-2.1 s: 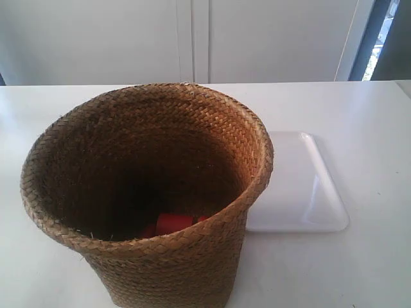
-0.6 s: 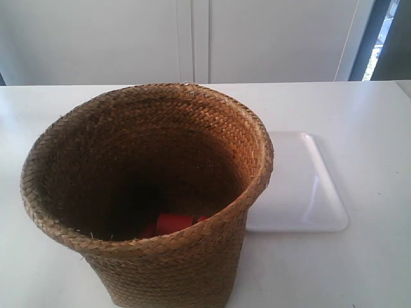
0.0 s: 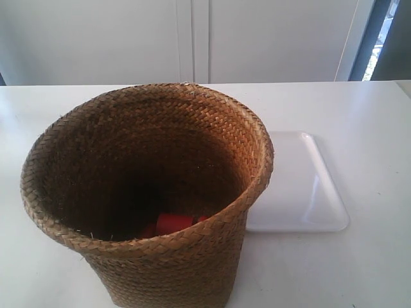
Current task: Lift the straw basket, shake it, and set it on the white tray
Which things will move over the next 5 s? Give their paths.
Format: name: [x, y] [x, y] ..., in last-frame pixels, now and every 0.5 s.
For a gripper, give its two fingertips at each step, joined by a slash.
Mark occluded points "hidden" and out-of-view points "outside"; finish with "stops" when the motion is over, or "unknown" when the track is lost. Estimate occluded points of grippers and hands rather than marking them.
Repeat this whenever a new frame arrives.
robot's right gripper: outside outside outside outside outside outside outside outside outside [405, 22]/[405, 22] [355, 46]/[355, 46]

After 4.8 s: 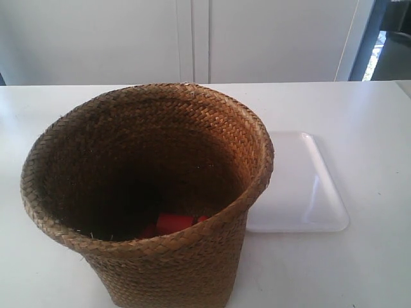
woven straw basket: [149, 193] [149, 193] [149, 193] [149, 193] [149, 193] [149, 193] [149, 193] [149, 187] [140, 159] [134, 113] [135, 120]
pile of red cylinders: [175, 237] [175, 237] [175, 237] [175, 237] [175, 237] [175, 237] [175, 237] [174, 233] [170, 209] [168, 166] [164, 170]
robot's left gripper: outside outside [6, 97]/[35, 88] [23, 116]/[53, 105] [27, 133]/[61, 122] [66, 156]/[100, 147] [68, 158]/[102, 148] [81, 154]/[92, 151] [71, 125]/[82, 122] [58, 72]/[69, 68] [62, 91]/[73, 89]
robot's right gripper: [393, 29]/[393, 29] [316, 69]/[336, 69] [267, 106]/[313, 106] [237, 124]/[288, 122] [226, 149]/[276, 145] [224, 159]/[273, 155] [222, 169]/[270, 165] [232, 166]/[253, 165] [216, 143]/[236, 141] [206, 89]/[226, 88] [207, 114]/[226, 109]

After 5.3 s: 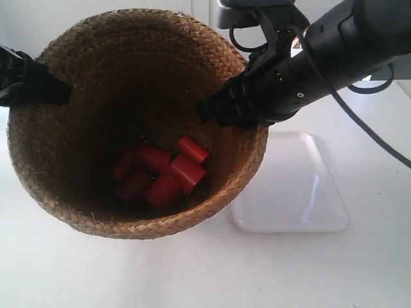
woven straw basket: [136, 124] [141, 122] [141, 128] [137, 126] [132, 132] [131, 129] [130, 125] [127, 124] [130, 102] [128, 115] [127, 113]
pile of red cylinders: [161, 173] [163, 163] [166, 167] [165, 172] [150, 188] [149, 187] [148, 188] [142, 193] [167, 139] [153, 170] [149, 174]
robot's left gripper: [61, 85]/[71, 82] [67, 88]/[78, 86] [67, 94]/[78, 93] [59, 81]/[69, 79] [14, 3]/outside [55, 76]/[66, 74] [19, 21]/[30, 17] [37, 68]/[48, 66] outside [33, 69]/[44, 66] outside/[5, 0]
robot's right gripper: [216, 123]/[234, 117] [224, 126]/[243, 120] [222, 132]/[240, 126] [223, 130]/[242, 125] [226, 55]/[248, 52] [224, 123]/[243, 118] [227, 67]/[248, 62] [222, 119]/[241, 114] [236, 40]/[259, 37] [230, 107]/[250, 103] [217, 56]/[239, 52]

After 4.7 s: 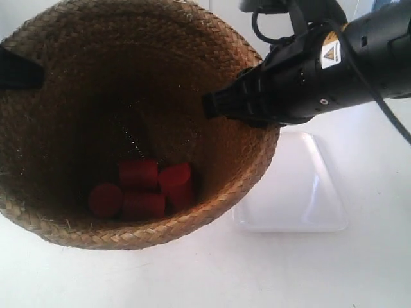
woven straw basket: [126, 123] [128, 107] [130, 91] [132, 131] [127, 131] [125, 132] [125, 135] [126, 138] [123, 125] [119, 108] [122, 127]
pile of red cylinders: [143, 191] [154, 162] [165, 134] [176, 152] [156, 177] [147, 194] [145, 196] [143, 199] [144, 184] [146, 164] [151, 192]
robot's left gripper: [30, 63]/[41, 60] [24, 62]/[35, 60] [38, 60]/[49, 57] [39, 75]/[49, 73] [32, 61]/[43, 59] [34, 71]/[45, 69] [35, 71]/[46, 70] [38, 73]/[49, 71] [39, 74]/[50, 72] [44, 77]/[54, 75] [30, 82]/[41, 81]
robot's right gripper: [226, 109]/[245, 105] [217, 121]/[236, 116] [214, 133]/[232, 127] [221, 135]/[240, 130] [217, 127]/[236, 122] [217, 131]/[235, 125] [215, 137]/[232, 132] [215, 138]/[232, 133] [216, 142]/[233, 136] [213, 152]/[230, 147] [211, 127]/[229, 122]

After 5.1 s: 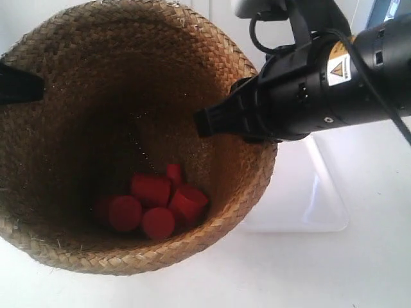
woven straw basket: [124, 136] [125, 98] [134, 125] [136, 130] [150, 112] [234, 81] [284, 84] [296, 101] [295, 109] stops
pile of red cylinders: [153, 204] [157, 172] [143, 199] [173, 152] [170, 184] [235, 160] [274, 157] [286, 168] [285, 175] stops
robot's left gripper: [31, 78]/[42, 77] [18, 8]/[27, 5] [30, 72]/[41, 69] [28, 81]/[39, 78] [49, 62]/[59, 57] [150, 35]/[159, 29] [204, 53]/[214, 46] [220, 71]/[229, 64] [223, 79]/[232, 72] [224, 81]/[233, 75] [223, 84]/[235, 75]
robot's right gripper: [214, 125]/[232, 120] [215, 70]/[236, 65] [232, 113]/[241, 110] [231, 118]/[240, 115] [250, 100]/[259, 98] [308, 73]/[317, 71] [345, 66]/[353, 63] [354, 83]/[361, 80] [351, 90]/[358, 87] [352, 92]/[359, 89] [352, 93]/[362, 89]

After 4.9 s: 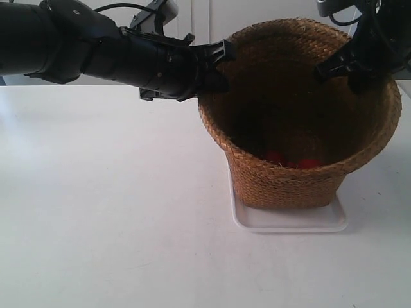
woven straw basket: [297, 112] [299, 113] [302, 115] [299, 117] [294, 118] [291, 118] stops
robot's left gripper: [224, 83]/[234, 76] [218, 84]/[244, 64] [222, 68]/[249, 47] [214, 63]/[253, 36] [196, 31]/[220, 14] outside outside outside outside outside outside
robot's right gripper: [352, 92]/[360, 89] [343, 98]/[372, 86] [340, 92]/[383, 73] [341, 71]/[395, 49] [358, 28]/[410, 11] outside outside outside stops

